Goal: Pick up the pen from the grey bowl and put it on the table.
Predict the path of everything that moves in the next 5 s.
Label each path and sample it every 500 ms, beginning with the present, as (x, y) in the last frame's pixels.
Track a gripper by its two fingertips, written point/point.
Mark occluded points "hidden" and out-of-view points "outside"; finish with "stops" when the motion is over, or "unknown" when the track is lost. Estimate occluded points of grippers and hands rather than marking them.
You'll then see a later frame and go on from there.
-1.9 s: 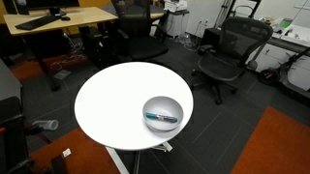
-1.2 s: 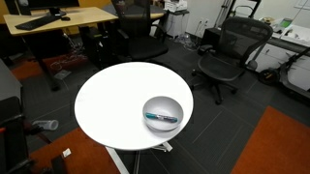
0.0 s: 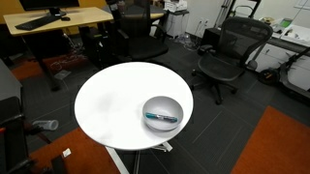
gripper: (119, 18)/(116, 13) (147, 49)/(147, 38) (160, 76)/(161, 62) (160, 98)/(163, 82) (161, 110)/(165, 93) (162, 115)/(166, 98) (160, 121)/(163, 104) (162, 124)/(165, 107) (165, 127)/(168, 111) (167, 129)/(170, 114) (167, 128)/(169, 119)

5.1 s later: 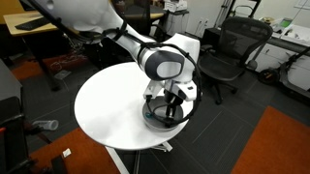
teal marker pen: (161, 118) (161, 116) (162, 105) (161, 97) (149, 92) (131, 91) (121, 94) (117, 101) (117, 107) (120, 109) (120, 107)
gripper: (168, 127)/(168, 121) (168, 123)/(168, 120) (170, 111)/(171, 108) (172, 100)/(172, 97) (158, 95)/(158, 92) (140, 93)/(140, 91) (129, 95)/(129, 93) (125, 104)/(125, 101) (125, 111)/(125, 108) (125, 114)/(127, 107) (124, 114)/(128, 100)

